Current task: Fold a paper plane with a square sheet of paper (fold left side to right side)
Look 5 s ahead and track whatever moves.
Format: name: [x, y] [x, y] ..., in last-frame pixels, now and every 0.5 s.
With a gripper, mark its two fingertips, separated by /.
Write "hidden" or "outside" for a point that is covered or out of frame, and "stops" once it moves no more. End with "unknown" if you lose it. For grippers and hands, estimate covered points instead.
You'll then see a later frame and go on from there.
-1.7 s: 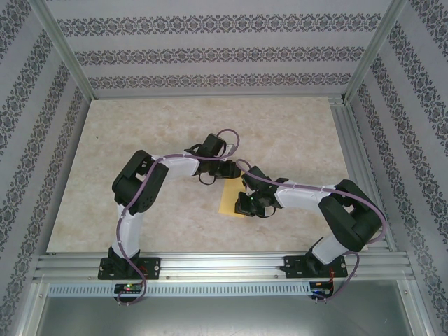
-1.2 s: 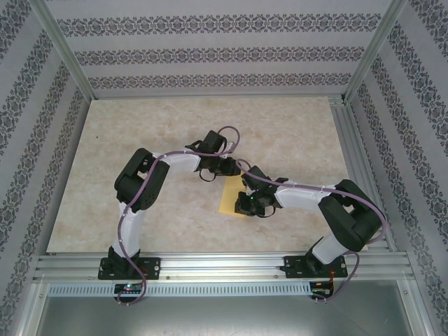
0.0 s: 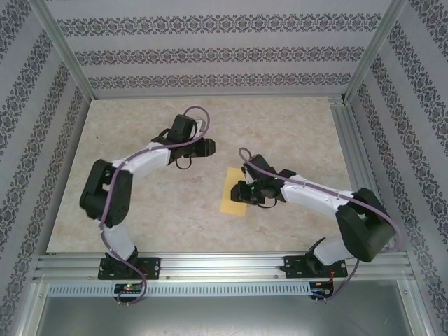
robot's left gripper: [204, 149]/[213, 148] [211, 187]/[220, 187] [217, 201]/[226, 199] [215, 210]/[226, 208] [217, 212]/[227, 209] [221, 213]/[230, 211] [227, 213]/[236, 212] stops
robot's right gripper: [233, 199]/[239, 200] [250, 190]/[257, 194] [246, 189]/[255, 192] [247, 200]/[256, 204] [245, 200]/[252, 204] [244, 202]/[251, 205] [244, 202]/[251, 206] [243, 206]/[249, 211] [240, 204]/[246, 209] [240, 205]/[245, 210] [242, 208]/[245, 211]

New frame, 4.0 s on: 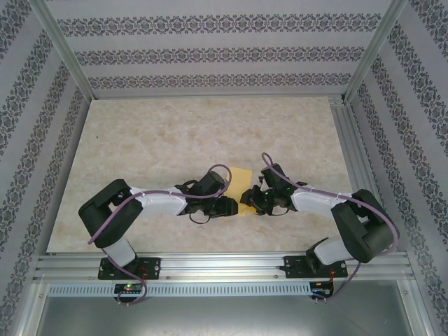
robot's left gripper: [227, 213]/[236, 212] [227, 213]/[236, 212] [227, 213]/[236, 212] [227, 213]/[236, 211] [213, 203]/[226, 205] [224, 202]/[237, 209] [230, 200]/[242, 208] [237, 198]/[250, 209] [237, 202]/[247, 212] [239, 206]/[241, 208] [238, 204]/[238, 205]
robot's right gripper: [240, 204]/[246, 208] [240, 205]/[245, 210] [242, 208]/[245, 211] [244, 210]/[244, 210] [242, 206]/[242, 206] [241, 199]/[244, 202] [240, 190]/[244, 194] stops

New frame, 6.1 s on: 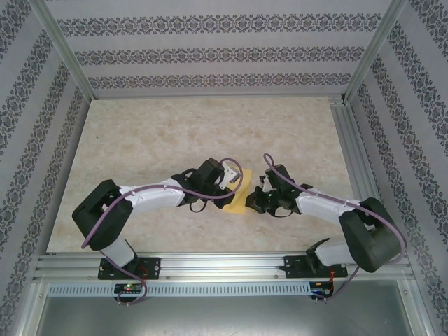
robot's left gripper: [232, 196]/[232, 197] [228, 195]/[229, 195] [228, 191]/[228, 191] stops
robot's right gripper: [245, 206]/[245, 206] [242, 211]/[242, 211] [242, 213]/[242, 213] [242, 213]/[243, 213] [242, 213]/[243, 213] [242, 213]/[243, 213] [242, 213]/[243, 213] [241, 205]/[243, 206] [238, 193]/[239, 193] [234, 188]/[234, 188] [236, 194]/[236, 194]

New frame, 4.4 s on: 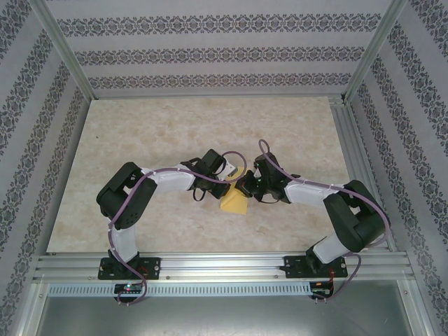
robot's left gripper: [225, 190]/[226, 191] [225, 190]/[226, 191] [226, 191]/[226, 191] [226, 191]/[226, 191] [222, 181]/[228, 185] [224, 198]/[227, 199] [228, 206]/[231, 207] [227, 207]/[230, 208] stops
robot's right gripper: [234, 189]/[234, 189] [235, 193]/[235, 193] [237, 196]/[237, 196] [238, 197]/[238, 197] [238, 197]/[238, 197] [238, 197]/[238, 197] [238, 197]/[238, 197] [238, 197]/[238, 197] [238, 197]/[238, 197] [238, 196]/[238, 196] [230, 199]/[230, 199]

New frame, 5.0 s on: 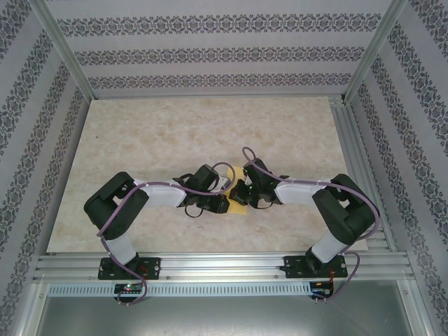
robot's right gripper: [230, 199]/[230, 199] [232, 200]/[232, 200] [238, 197]/[238, 197] [248, 192]/[248, 192] [254, 186]/[254, 186] [243, 195]/[243, 195] stops

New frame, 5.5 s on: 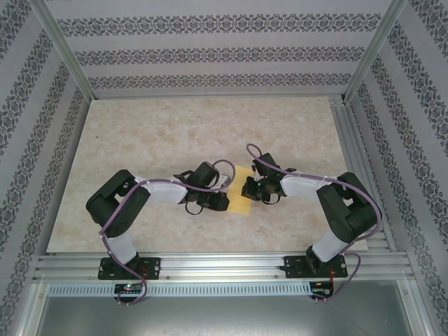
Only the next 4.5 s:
robot's left gripper: [226, 207]/[227, 207] [226, 207]/[227, 207] [225, 207]/[227, 207] [225, 207]/[227, 207] [225, 206]/[227, 206] [225, 205]/[227, 205] [225, 205]/[227, 205] [224, 199]/[229, 200] [231, 184]/[238, 186] [233, 186]/[239, 187]
robot's right gripper: [243, 195]/[243, 195] [233, 200]/[233, 200] [231, 202]/[231, 202] [234, 202]/[234, 202] [242, 199]/[242, 199] [249, 196]/[249, 196] [258, 194]/[258, 194] [264, 182]/[269, 184] [258, 182]/[268, 188] [256, 179]/[268, 186]

